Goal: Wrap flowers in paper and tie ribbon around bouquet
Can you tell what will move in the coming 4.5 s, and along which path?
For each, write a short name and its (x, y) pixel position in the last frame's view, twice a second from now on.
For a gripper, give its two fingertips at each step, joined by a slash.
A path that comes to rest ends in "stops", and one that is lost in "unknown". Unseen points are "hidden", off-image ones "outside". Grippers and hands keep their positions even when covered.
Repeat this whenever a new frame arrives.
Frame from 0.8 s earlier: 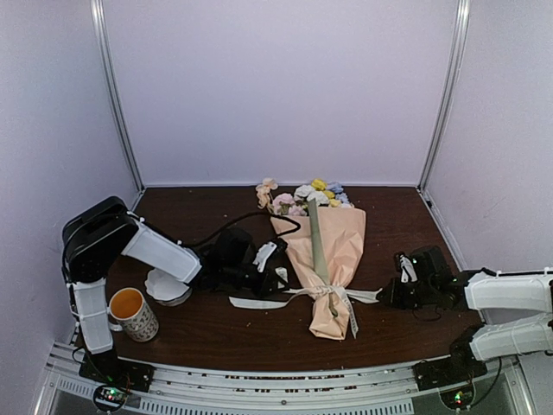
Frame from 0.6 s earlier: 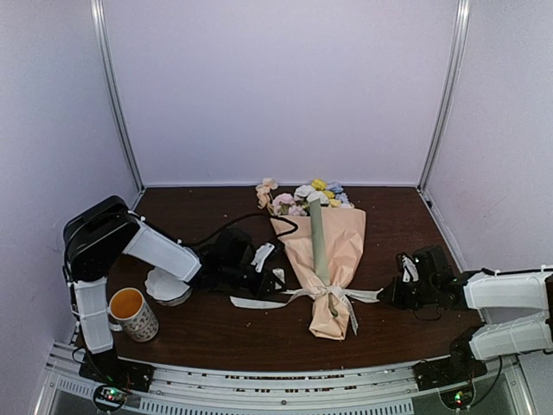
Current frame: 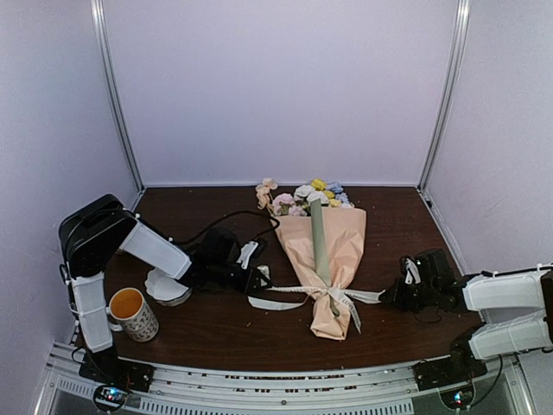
robot's left gripper: (269, 285)/(269, 285) (266, 286)/(266, 286) (268, 287)/(269, 288) (249, 253)/(268, 263) (250, 251)/(266, 261) (297, 249)/(310, 262) (299, 254)/(312, 267) (293, 249)/(308, 264) (263, 249)/(278, 268) (161, 196)/(188, 200)
robot's right gripper: (381, 298)/(381, 298) (381, 297)/(381, 297) (373, 290)/(383, 294) (346, 281)/(359, 279) (328, 298)/(339, 293) (332, 299)/(332, 299) (347, 297)/(348, 297) (352, 306)/(359, 303) (361, 283)/(375, 282) (413, 230)/(441, 241)

